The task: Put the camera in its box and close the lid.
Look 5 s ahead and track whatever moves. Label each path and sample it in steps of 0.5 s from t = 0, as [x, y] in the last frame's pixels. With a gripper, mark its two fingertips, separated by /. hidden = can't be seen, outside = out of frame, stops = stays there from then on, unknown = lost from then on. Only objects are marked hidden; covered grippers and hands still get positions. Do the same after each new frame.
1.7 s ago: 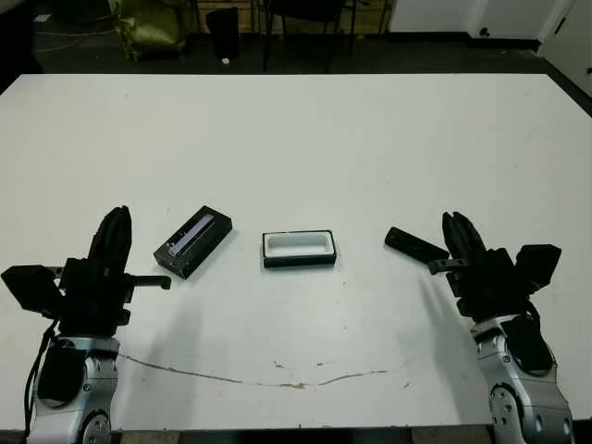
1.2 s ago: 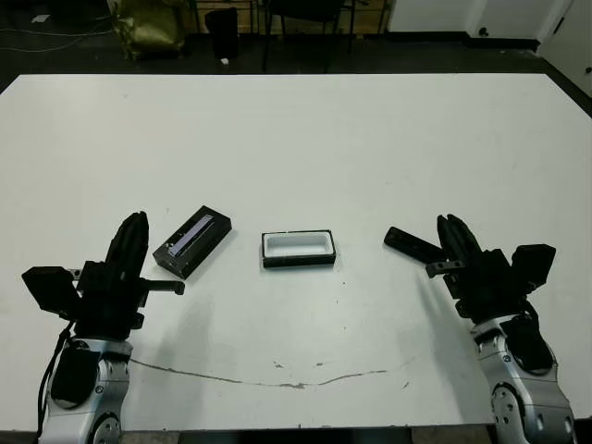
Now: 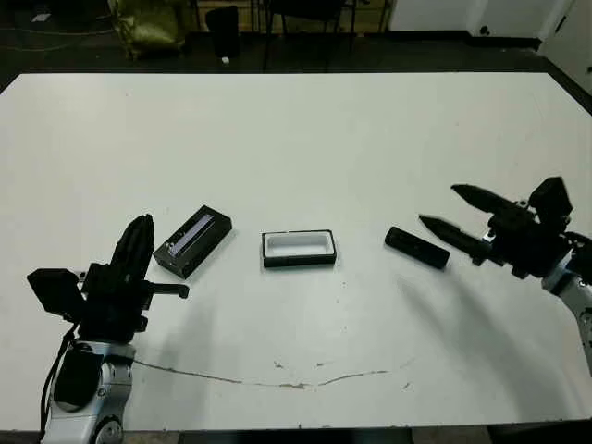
slim black camera: [417, 248] [417, 248] [417, 248] [417, 248] [417, 248] [417, 246] [414, 247] [390, 244] [352, 236] [315, 228] [300, 231]
left gripper: [142, 216]/[150, 215] [141, 218]/[149, 217] [140, 220]/[148, 219] [140, 221]/[148, 220] [142, 221]/[149, 220] [142, 222]/[150, 221] [142, 222]/[150, 221] [144, 222]/[152, 221] [147, 222]/[154, 222] stops
right gripper: [419, 216]/[451, 187] [416, 234]/[448, 196] [412, 251]/[445, 205] [413, 259]/[442, 214] [417, 261]/[438, 224] [415, 262]/[429, 230] [409, 260]/[416, 236] [385, 254]/[389, 233] [350, 247]/[351, 224] [315, 240]/[314, 215] [301, 244]/[299, 218]

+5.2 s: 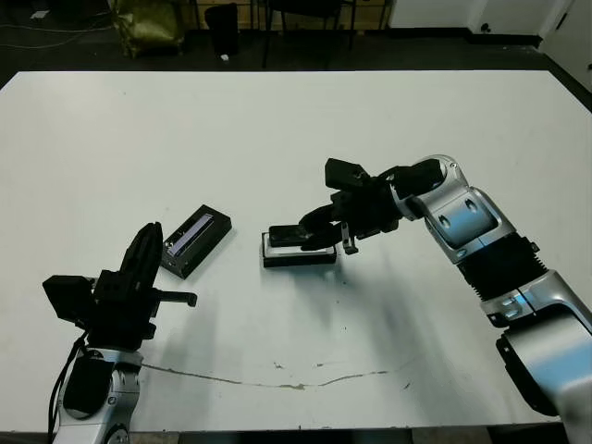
right gripper: [302, 248]/[299, 223] [301, 242]/[299, 218] [300, 241]/[299, 218] [299, 244]/[297, 220] [298, 247]/[295, 223] [299, 251]/[296, 228] [300, 253]/[296, 230] [300, 253]/[295, 230] [300, 253]/[295, 230] [299, 264]/[295, 233] [302, 281]/[295, 231]

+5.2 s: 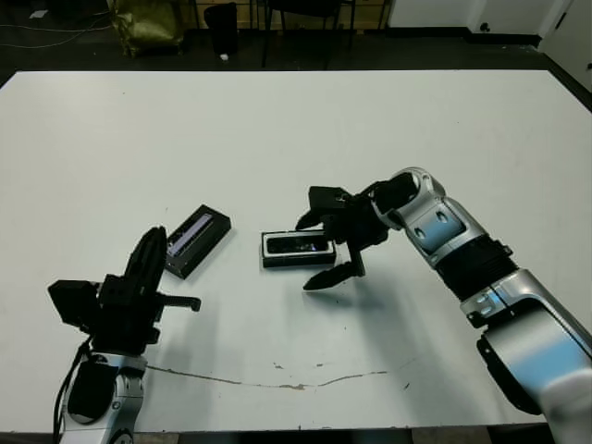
left gripper: [155, 228]/[164, 227] [154, 228]/[162, 228] [156, 228]/[165, 228] [157, 228]/[165, 228] [139, 222]/[147, 221] [145, 218]/[175, 229] [152, 225]/[193, 239] [157, 234]/[205, 249] [158, 239]/[212, 255] stops
right gripper: [303, 288]/[295, 228] [298, 257]/[288, 196] [320, 157]/[364, 99] [338, 178]/[359, 156] [396, 204]/[409, 195] [435, 234]/[445, 231] [445, 240]/[455, 237] [450, 238]/[460, 236] [453, 237]/[463, 235] stops

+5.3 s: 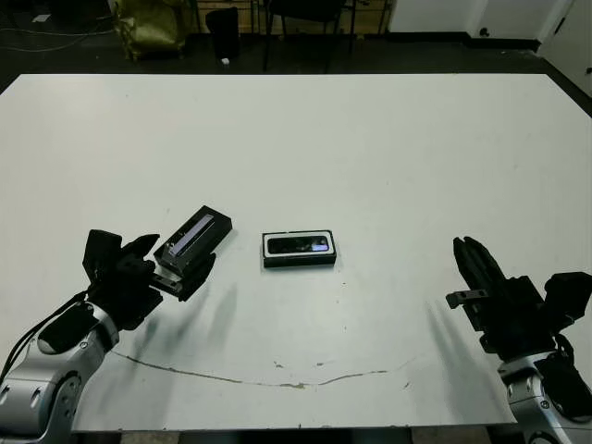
black box lid: [192, 241] [192, 241] [192, 241] [192, 241] [188, 242] [188, 245] [216, 236] [258, 217] [277, 210] [292, 205] [301, 222]
left gripper: [159, 235]/[216, 253] [159, 233]/[215, 250] [161, 235]/[215, 251] [162, 232]/[216, 249] [164, 233]/[207, 253] [168, 238]/[202, 262] [194, 226]/[226, 257] [235, 204]/[265, 243] [258, 194]/[279, 235] [277, 185]/[290, 228] [290, 197]/[290, 237]
right gripper: [456, 238]/[466, 237] [457, 238]/[468, 237] [458, 240]/[468, 239] [458, 241]/[468, 240] [459, 241]/[469, 240] [460, 242]/[470, 241] [437, 228]/[446, 227] [398, 205]/[407, 203] [392, 216]/[401, 215] [397, 225]/[405, 224] [410, 225]/[418, 225]

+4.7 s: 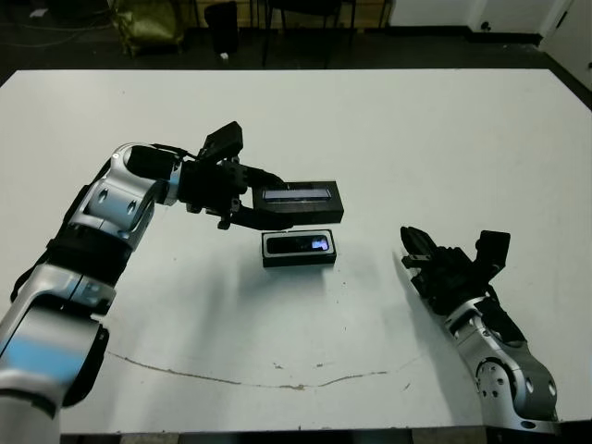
black box lid: [297, 203] [303, 226] [308, 231] [308, 232] [305, 235] [302, 238] [298, 240] stops
left gripper: [283, 181]/[293, 225] [293, 200]/[293, 240] [298, 206]/[298, 246] [298, 208]/[299, 248] [293, 211]/[294, 251] [288, 215]/[290, 254] [283, 218]/[285, 257] [279, 223]/[285, 263] [278, 227]/[289, 270] [282, 225]/[292, 270] [292, 220]/[294, 273]
right gripper: [401, 228]/[410, 227] [411, 227]/[420, 226] [413, 231]/[421, 230] [411, 232]/[420, 232] [410, 233]/[419, 232] [409, 233]/[417, 232] [405, 233]/[414, 233] [400, 235]/[408, 234] [397, 237]/[406, 236] stops

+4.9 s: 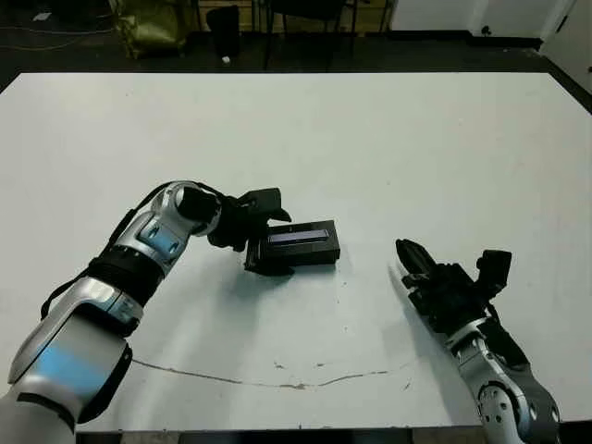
left gripper: [291, 220]/[294, 272] [294, 217]/[294, 276] [297, 213]/[299, 271] [300, 208]/[304, 267] [299, 196]/[314, 255] [292, 181]/[326, 228] [272, 169]/[302, 186] [274, 188]/[282, 189] [283, 200]/[290, 202] [295, 225]/[304, 226] [304, 230]/[313, 231]

